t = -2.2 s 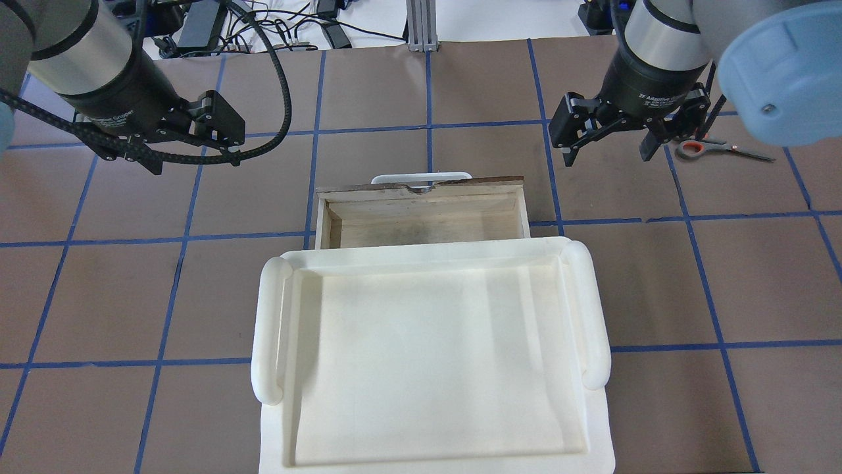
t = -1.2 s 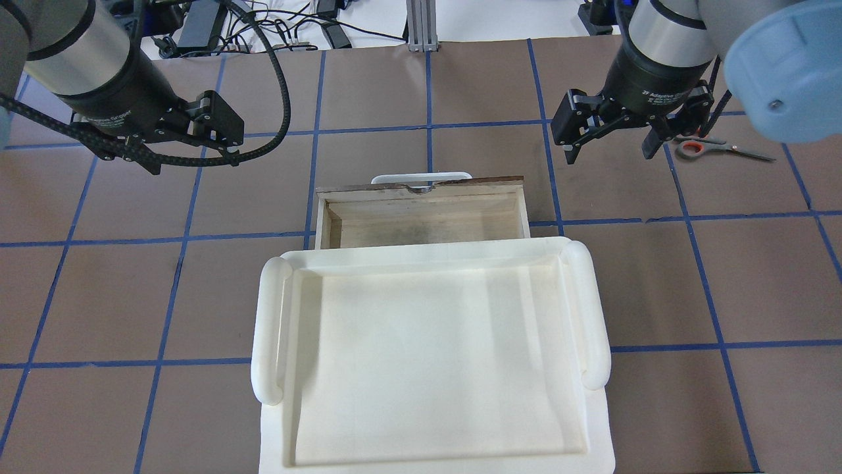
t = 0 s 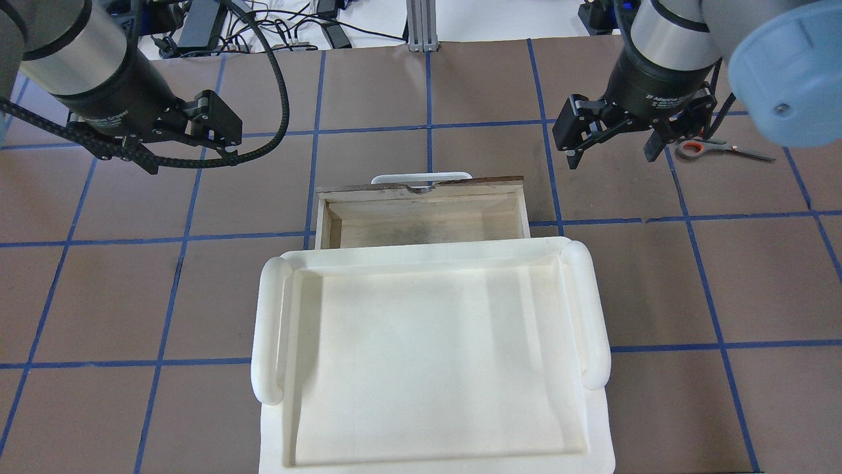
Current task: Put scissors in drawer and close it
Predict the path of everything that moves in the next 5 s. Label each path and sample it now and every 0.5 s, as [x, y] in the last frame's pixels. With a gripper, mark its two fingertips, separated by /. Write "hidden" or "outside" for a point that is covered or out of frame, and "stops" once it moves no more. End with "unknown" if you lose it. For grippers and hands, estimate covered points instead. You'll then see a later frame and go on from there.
robot's right gripper: [574, 163]/[645, 157] [580, 155]/[649, 145] [631, 146]/[687, 122] [675, 134]/[717, 103] [707, 147]/[731, 112] [727, 152]/[740, 113] [741, 150]/[747, 111] [739, 151]/[744, 114] [732, 158]/[736, 123] [727, 162]/[731, 127] [724, 162]/[728, 134]

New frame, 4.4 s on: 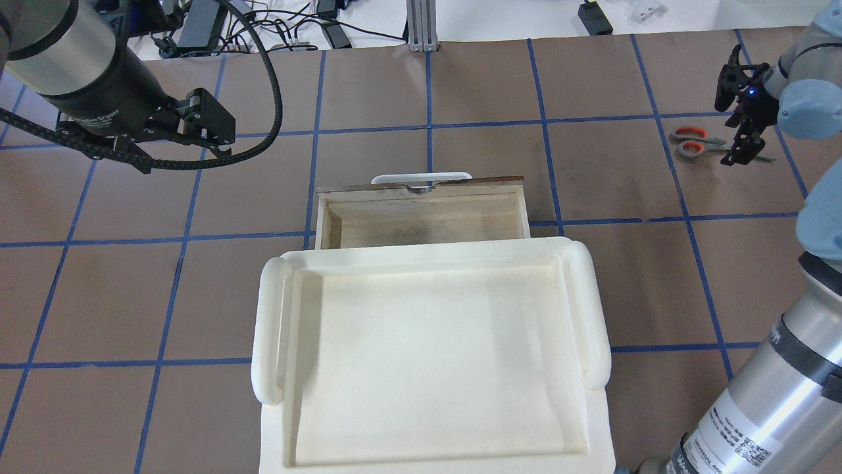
orange-handled scissors: [717, 147] [717, 147] [717, 147] [717, 148] [717, 142] [719, 126] [702, 110] [655, 104] [591, 114] [528, 133] [477, 156]
robot's right gripper: [728, 161]/[733, 126] [725, 163]/[729, 131] [723, 162]/[727, 135] [723, 159]/[726, 139] [727, 154]/[729, 144] [732, 138]/[733, 127] [713, 115]/[713, 102] [671, 108]/[669, 95] [605, 118]/[602, 105] [537, 139]/[535, 125] [491, 161]/[489, 147]

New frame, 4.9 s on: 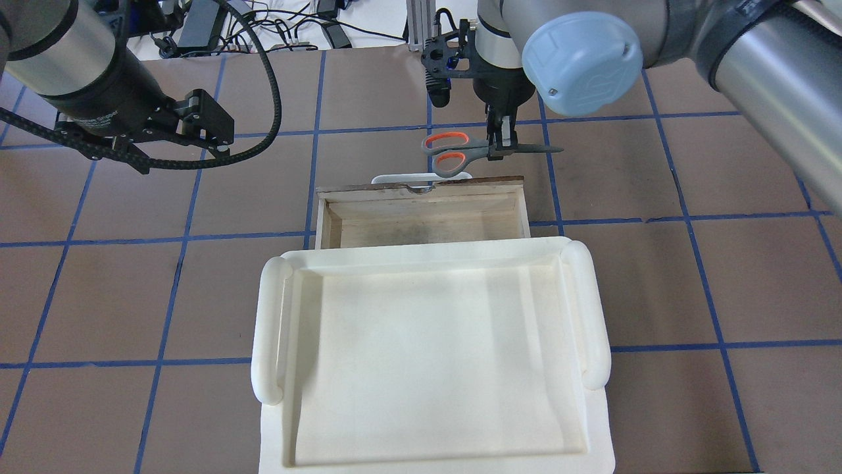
orange-handled scissors: [482, 151] [456, 176] [440, 193] [432, 208] [426, 223] [425, 227] [425, 233] stops
robot's left gripper: [150, 167]/[224, 158] [149, 167]/[223, 158] [150, 167]/[224, 159] [150, 167]/[224, 159] [150, 167]/[224, 159] [150, 167]/[224, 159] [148, 167]/[223, 158] [147, 166]/[222, 158] [151, 167]/[225, 160] [163, 167]/[235, 157] [242, 159]/[309, 145]
robot's right gripper: [497, 158]/[495, 143] [470, 181]/[469, 167] [452, 202]/[451, 188] [438, 219]/[437, 205] [436, 231]/[436, 217] [435, 235]/[435, 222] [426, 242]/[429, 213] [419, 223]/[440, 177] [417, 185]/[466, 156] [475, 138]/[537, 125] [545, 122]/[610, 116]

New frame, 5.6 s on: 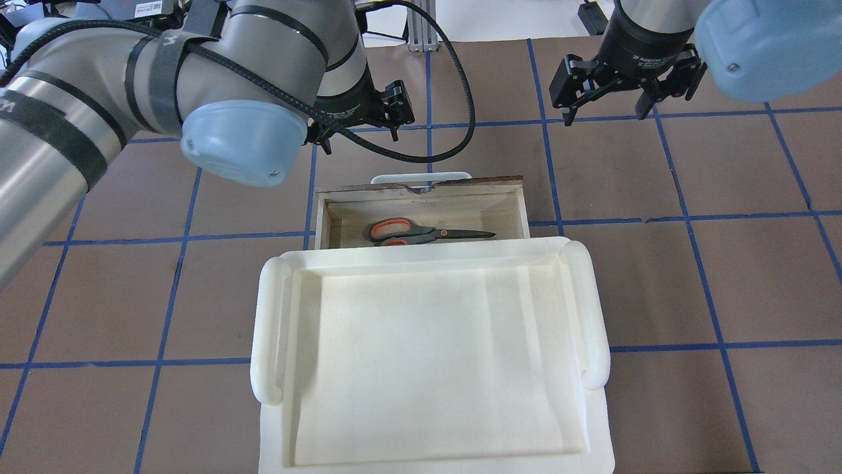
wooden drawer with white handle: [422, 221] [422, 221] [422, 221] [422, 221] [422, 222] [423, 226] [424, 228] [423, 231] [421, 237] [420, 246] [418, 257]
robot's left gripper: [332, 147]/[393, 134] [378, 136]/[434, 127] [396, 143]/[447, 137] [402, 162]/[450, 158] [411, 182]/[458, 179] [411, 192]/[458, 190] [410, 191]/[458, 189] [407, 190]/[456, 188] [402, 194]/[453, 192] [400, 201]/[451, 199] [399, 212]/[451, 209]
robot's right gripper: [570, 121]/[637, 115] [580, 127]/[649, 120] [580, 129]/[649, 122] [578, 135]/[646, 126] [577, 136]/[645, 128] [576, 137]/[644, 129] [575, 138]/[643, 129] [573, 138]/[640, 130] stops

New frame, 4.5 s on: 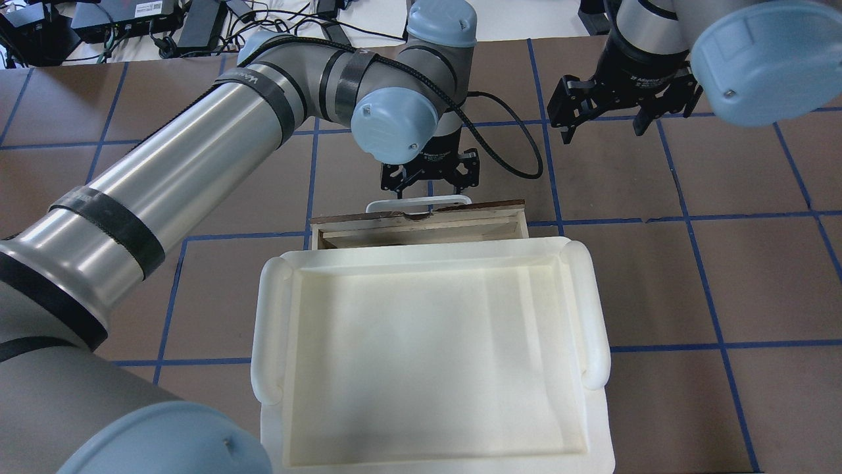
wooden drawer with white handle: [420, 246] [418, 257] [420, 269] [421, 278] [421, 283] hidden hidden hidden hidden hidden hidden
robot's left gripper: [400, 201]/[451, 199] [399, 212]/[451, 209] [396, 225]/[448, 222] [393, 236]/[445, 233] [392, 245]/[444, 241] [399, 255]/[453, 253] [399, 249]/[453, 246] [384, 204]/[439, 203] [316, 172]/[376, 177] [260, 149]/[327, 152] [237, 146]/[307, 147]

